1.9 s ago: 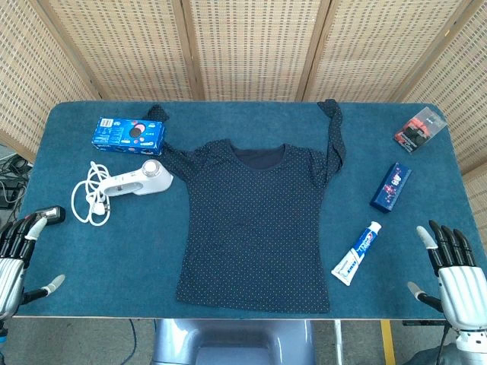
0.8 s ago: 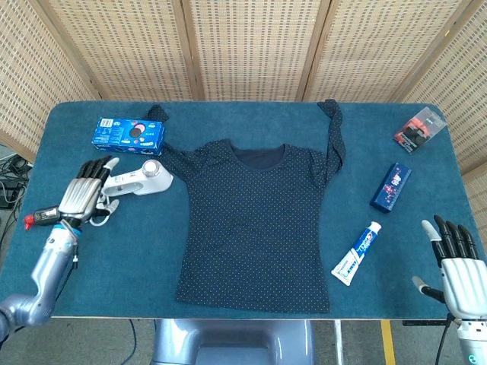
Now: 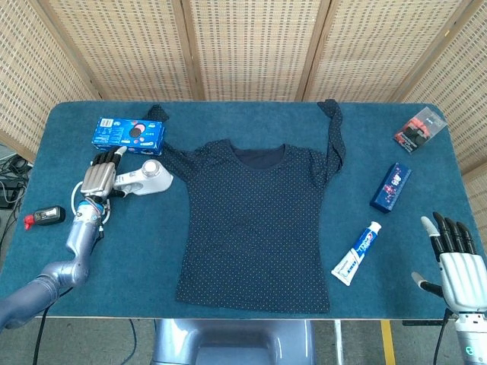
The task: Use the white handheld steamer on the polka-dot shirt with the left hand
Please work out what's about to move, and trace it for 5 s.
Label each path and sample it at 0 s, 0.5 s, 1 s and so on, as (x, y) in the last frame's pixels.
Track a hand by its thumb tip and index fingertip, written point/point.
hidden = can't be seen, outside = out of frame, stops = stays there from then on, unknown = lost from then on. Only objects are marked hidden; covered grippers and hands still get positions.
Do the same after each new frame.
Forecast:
white handheld steamer: (137, 182) (137, 179) (138, 177) (137, 171) (137, 167) (171, 169) (206, 185) (223, 199) (235, 212) (250, 233) (262, 253)
left robot hand: (130, 189)/(126, 147) (135, 184)/(122, 141) (139, 181)/(126, 139) (139, 176)/(127, 151) (139, 172)/(128, 151) (172, 175)/(166, 152) (202, 191)/(205, 167) (218, 204)/(223, 182) (229, 217)/(236, 195) (242, 237)/(254, 217) (253, 255)/(267, 238)
right robot hand: (412, 273)/(422, 217) (417, 271)/(429, 215) (415, 271)/(427, 215) (414, 271)/(425, 215) (413, 272)/(424, 216) (416, 271)/(428, 215) (421, 269)/(435, 213) (423, 268)/(438, 212) stops

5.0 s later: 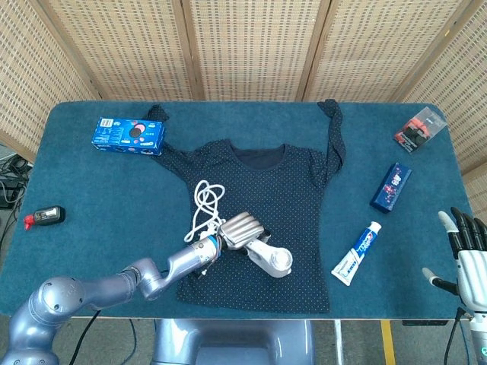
white handheld steamer: (262, 253) (245, 241) (224, 224) (230, 238) (243, 260) (249, 272) (235, 258) (220, 247) (224, 264) (225, 275) (215, 266)
left robot hand: (253, 255)/(267, 238) (236, 240)/(250, 224) (217, 223)/(228, 205) (222, 237)/(235, 220) (234, 259)/(250, 241) (240, 269)/(256, 252) (226, 256)/(241, 237) (211, 244)/(225, 225) (214, 261)/(231, 243) (216, 271)/(234, 255) (205, 263)/(222, 245)
right robot hand: (423, 268)/(440, 212) (422, 269)/(438, 213) (420, 271)/(435, 214) (419, 271)/(435, 214) (419, 271)/(435, 214) (420, 271)/(435, 214) (419, 272)/(433, 215) (417, 273)/(431, 216) stops

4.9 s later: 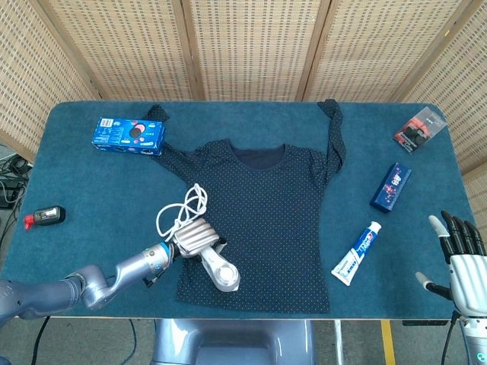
white handheld steamer: (216, 266) (207, 264) (207, 273) (207, 281) (192, 271) (174, 246) (139, 191) (141, 188) (144, 189) stops
left robot hand: (206, 263)/(223, 246) (197, 261)/(213, 243) (198, 270)/(215, 253) (197, 277)/(214, 261) (183, 269)/(198, 250) (167, 244)/(180, 222) (133, 194)/(135, 168) (136, 192)/(136, 167) (141, 194)/(141, 159) (137, 204)/(139, 154) (129, 210)/(131, 157)
right robot hand: (416, 273)/(430, 216) (415, 274)/(428, 217) (415, 274)/(427, 217) (415, 274)/(428, 217) (413, 275)/(426, 218) (412, 276)/(424, 219) (410, 278)/(421, 221) (408, 278)/(417, 221) (406, 278)/(415, 221) (405, 281)/(414, 223) (404, 283)/(412, 225)

